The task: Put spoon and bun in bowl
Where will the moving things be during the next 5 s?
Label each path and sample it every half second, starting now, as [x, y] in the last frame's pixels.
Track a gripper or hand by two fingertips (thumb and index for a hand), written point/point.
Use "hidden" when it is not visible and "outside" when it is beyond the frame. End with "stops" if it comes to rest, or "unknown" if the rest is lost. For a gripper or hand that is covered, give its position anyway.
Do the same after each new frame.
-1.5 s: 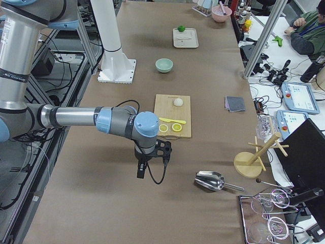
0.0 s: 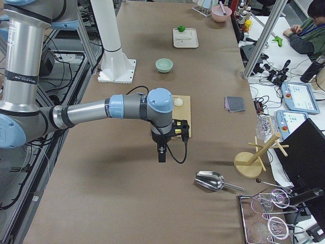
white spoon: [184, 38] [184, 38] [184, 38] [184, 38] [184, 38] [184, 38] [184, 38] [184, 38] [185, 37] [184, 38] [180, 43]
robot's left gripper: outside outside outside [194, 11]/[191, 15] [190, 25]/[189, 29] [188, 33]/[188, 37] [187, 35]/[187, 39] [187, 36]/[187, 39] [187, 37]/[187, 38] [189, 36]/[189, 36] [184, 45]/[184, 46]
robot's right gripper: [162, 143]/[163, 160] [172, 136]/[175, 152] [175, 129]/[177, 145] [183, 114]/[183, 128] [184, 103]/[182, 115] [183, 100]/[180, 111] [183, 100]/[180, 111] [183, 100]/[180, 111] [182, 100]/[180, 111] stops

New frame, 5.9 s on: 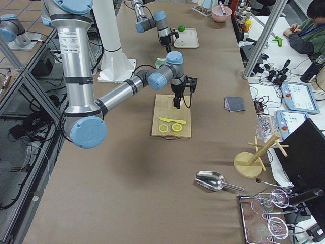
white bun: [178, 102] [178, 102] [178, 102] [178, 102] [178, 102] [178, 101] [177, 90] [170, 75] [163, 64] stops
white spoon: [164, 59] [166, 62] hidden hidden hidden hidden hidden hidden [170, 64] stops
robot's left gripper: [171, 60]/[171, 60] [170, 59]/[171, 60] [178, 46]/[177, 49] [189, 25]/[186, 29] [190, 20]/[186, 25] stops
robot's right gripper: [182, 97]/[179, 108] [182, 96]/[179, 107] [180, 95]/[177, 105] [178, 93]/[176, 103] [180, 96]/[179, 104] [179, 101]/[178, 104] [179, 91]/[178, 94] [172, 71]/[172, 72] [164, 62]/[163, 63] [164, 54]/[162, 59] [170, 50]/[167, 59]

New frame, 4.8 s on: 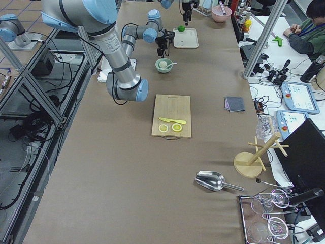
human hand on the right: [300, 26]/[302, 29] [305, 23]/[305, 23] [309, 21]/[308, 18] [300, 26]/[301, 30] stops
robot's left gripper: [189, 21]/[186, 25] [188, 20]/[185, 25] [187, 13]/[185, 18] outside/[183, 4] outside outside stops
robot's right gripper: [166, 50]/[163, 58] [178, 55]/[175, 63] [192, 73]/[191, 82] [200, 100]/[203, 111] [182, 146]/[186, 162] [161, 167]/[160, 186] [157, 170]/[156, 189] [155, 170]/[153, 190] [152, 171]/[150, 191] [151, 169]/[149, 188] [150, 169]/[147, 188]

